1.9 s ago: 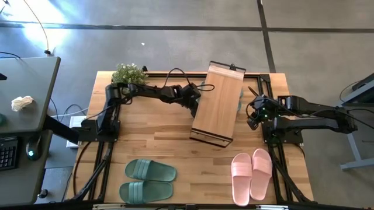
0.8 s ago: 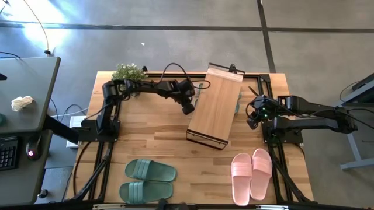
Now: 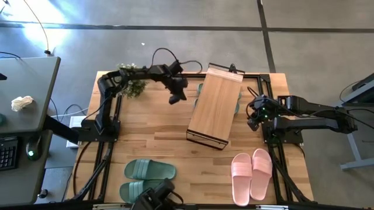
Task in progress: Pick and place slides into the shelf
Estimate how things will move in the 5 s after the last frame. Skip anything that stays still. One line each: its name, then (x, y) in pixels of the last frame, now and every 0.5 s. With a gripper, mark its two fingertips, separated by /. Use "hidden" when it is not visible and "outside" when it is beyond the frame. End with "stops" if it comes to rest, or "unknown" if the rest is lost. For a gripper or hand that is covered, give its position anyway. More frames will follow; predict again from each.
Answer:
robot's left gripper: (187, 101)/(187, 101) (186, 105)/(186, 105) (189, 105)/(189, 105) (184, 95)/(184, 95) (169, 110)/(169, 110) (158, 161)/(158, 161) (121, 182)/(121, 182) (130, 190)/(130, 190) (122, 196)/(122, 196) (129, 187)/(129, 187) (127, 188)/(126, 189)
robot's right gripper: (247, 118)/(247, 118) (245, 115)/(245, 115) (246, 113)/(246, 113) (246, 112)/(246, 112) (242, 116)/(242, 116) (238, 120)/(238, 120) (237, 121)/(237, 121) (237, 123)/(237, 123) (237, 121)/(237, 121) (237, 118)/(237, 118) (237, 113)/(237, 113)

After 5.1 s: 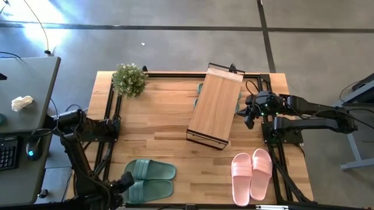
green slide sandal: (146, 191) (146, 191) (147, 191) (147, 192) (146, 193) (147, 193) (149, 193) (154, 193) (158, 193) (163, 192) (166, 192)
robot's left gripper: (127, 189)/(125, 190) (134, 189)/(129, 191) (136, 189)/(132, 190) (134, 187)/(132, 188) (130, 189)/(127, 190) (135, 189)/(132, 190) (136, 189)/(134, 189) (141, 188)/(139, 188) (144, 190)/(141, 190) (147, 191)/(144, 192) (151, 191)/(151, 191)

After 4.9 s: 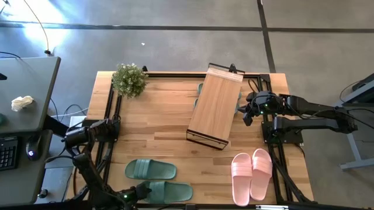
green slide sandal: (166, 192) (167, 192) (166, 183) (182, 168) (184, 148) (191, 145) (198, 143) (200, 138) (199, 136) (203, 134) (204, 132)
robot's left gripper: (151, 191)/(151, 191) (152, 190)/(152, 190) (161, 179)/(161, 179) (168, 164)/(168, 164) (171, 139)/(171, 139) (203, 139)/(203, 139) (200, 116)/(200, 116) (195, 114)/(195, 114) (196, 114)/(196, 114) (198, 112)/(198, 112) (201, 110)/(201, 110)
robot's right gripper: (238, 109)/(238, 109) (238, 109)/(238, 109) (236, 112)/(236, 112) (236, 111)/(236, 111) (241, 111)/(241, 111) (241, 110)/(241, 110) (243, 107)/(243, 107) (245, 118)/(244, 117) (232, 124)/(228, 123) (224, 128)/(221, 128) (220, 133)/(216, 133)

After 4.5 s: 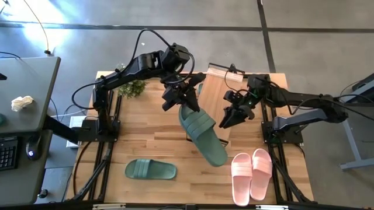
green slide sandal: (203, 134) (204, 132) (205, 131) (205, 129) (201, 119) (197, 108) (219, 71) (236, 54) (235, 47) (236, 42) (234, 42)
robot's left gripper: (198, 112)/(198, 112) (201, 110)/(201, 110) (201, 109)/(201, 109) (205, 104)/(203, 105) (202, 97)/(197, 102) (185, 63)/(184, 69) (180, 67)/(180, 69) (197, 68)/(197, 69) (197, 62)/(197, 63) (197, 64)/(196, 66) (199, 58)/(199, 65)
robot's right gripper: (224, 128)/(221, 128) (220, 133)/(216, 133) (216, 134)/(214, 133) (215, 133)/(214, 133) (214, 131)/(213, 130) (205, 115)/(205, 115) (218, 78)/(218, 77) (231, 63)/(231, 62) (230, 55)/(230, 54) (226, 52)/(227, 51) (224, 53)/(225, 51)

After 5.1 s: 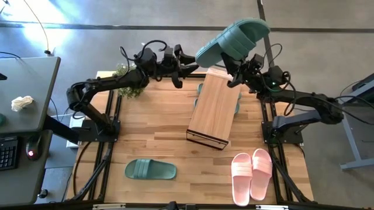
green slide sandal: (233, 43) (232, 43) (230, 43) (228, 43) (226, 43) (225, 43) (223, 44) (213, 44) (179, 49) (172, 77) (174, 99)
robot's left gripper: (200, 60)/(200, 66) (201, 61)/(200, 69) (201, 63)/(200, 70) (200, 56)/(200, 63) (200, 54)/(201, 61) (200, 55)/(200, 57) (199, 52)/(199, 54) (191, 50)/(191, 52) (154, 50)/(155, 51) (155, 69)/(156, 70) (160, 90)/(161, 90)
robot's right gripper: (223, 53)/(224, 52) (221, 52)/(221, 51) (221, 51)/(221, 50) (220, 52)/(220, 51) (216, 53)/(216, 52) (216, 54)/(217, 52) (208, 71)/(210, 64) (228, 82)/(231, 76) (233, 89)/(234, 84) (232, 94)/(233, 89) (232, 95)/(233, 90)

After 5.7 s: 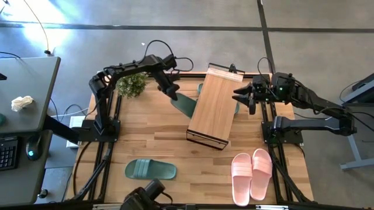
green slide sandal: (191, 109) (197, 114) (204, 118) stops
robot's left gripper: (176, 100)/(177, 101) (187, 108)/(188, 108) (189, 112)/(190, 113) (187, 109)/(190, 112) (186, 107)/(188, 111) (182, 105)/(184, 110) (184, 98)/(183, 104) (183, 93)/(181, 99) (186, 98)/(182, 104) (190, 97)/(187, 103) (193, 101)/(189, 107)
robot's right gripper: (232, 97)/(234, 92) (233, 97)/(234, 93) (233, 98)/(234, 94) (233, 98)/(234, 94) (233, 99)/(234, 94) (233, 99)/(234, 95) (235, 98)/(237, 93) (253, 112)/(255, 110) (240, 127)/(240, 127) stops

